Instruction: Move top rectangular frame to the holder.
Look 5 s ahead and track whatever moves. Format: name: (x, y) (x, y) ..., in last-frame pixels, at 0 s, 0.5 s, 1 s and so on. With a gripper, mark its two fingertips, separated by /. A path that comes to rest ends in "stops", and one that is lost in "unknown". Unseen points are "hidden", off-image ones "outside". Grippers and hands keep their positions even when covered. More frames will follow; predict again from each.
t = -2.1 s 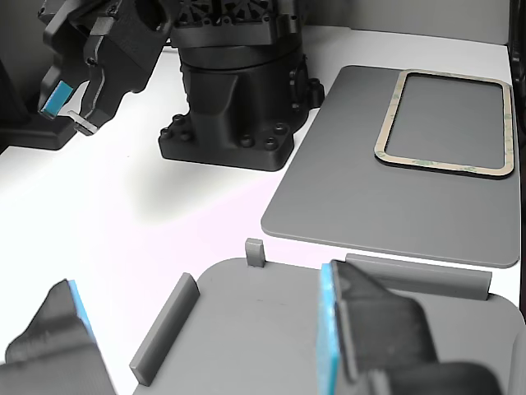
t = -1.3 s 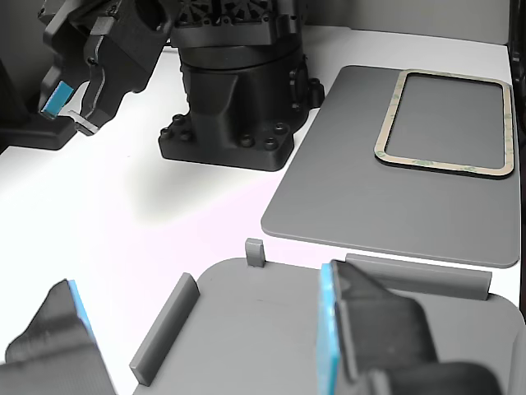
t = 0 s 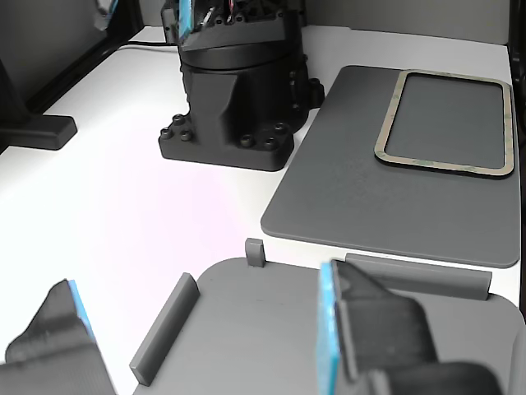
rectangular frame with adhesive backing: (450, 120) (450, 120) (450, 120) (450, 120) (450, 120) (450, 120) (450, 120) (463, 113) (477, 106) (492, 106) (511, 132)
left black gripper with blue pads: (101, 29)/(182, 42) (225, 63)/(280, 63) (348, 96)/(378, 83) (472, 130)/(476, 104) (469, 146)/(473, 125) (467, 163)/(470, 145) (464, 179)/(467, 166) (462, 171)/(468, 159) (460, 162)/(470, 152) (444, 155)/(459, 146) (376, 150)/(399, 146)

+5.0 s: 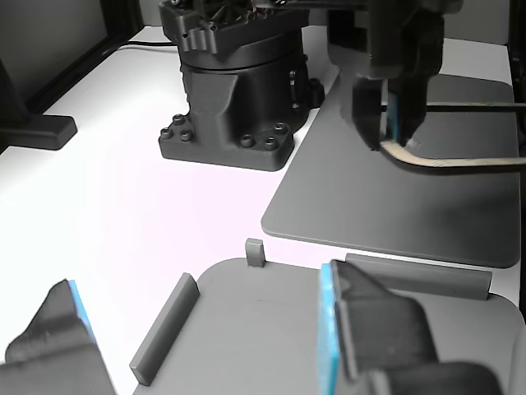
rectangular frame with adhesive backing: (511, 132) (414, 228) (362, 268) (338, 292) (337, 313) (337, 333) (338, 337) (338, 341) (338, 344) (337, 347) (336, 350)
left black gripper with blue pads: (376, 150)/(399, 146) (239, 214)/(267, 220) (170, 243)/(196, 252) (139, 265)/(162, 276) (138, 292)/(162, 303) (137, 319)/(161, 331) (139, 325)/(163, 336) (141, 330)/(164, 340) (142, 334)/(165, 344) (141, 336)/(165, 347) (139, 341)/(165, 353)

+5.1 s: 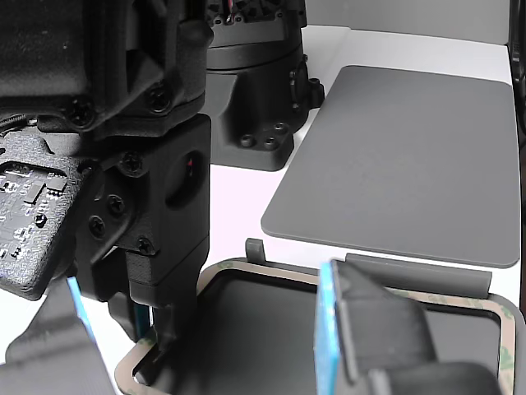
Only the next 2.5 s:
left black gripper with blue pads: (139, 342)/(165, 354) (91, 298)/(141, 323) (56, 241)/(117, 270) (42, 165)/(93, 185) (29, 89)/(70, 100) (49, 123)/(93, 137)

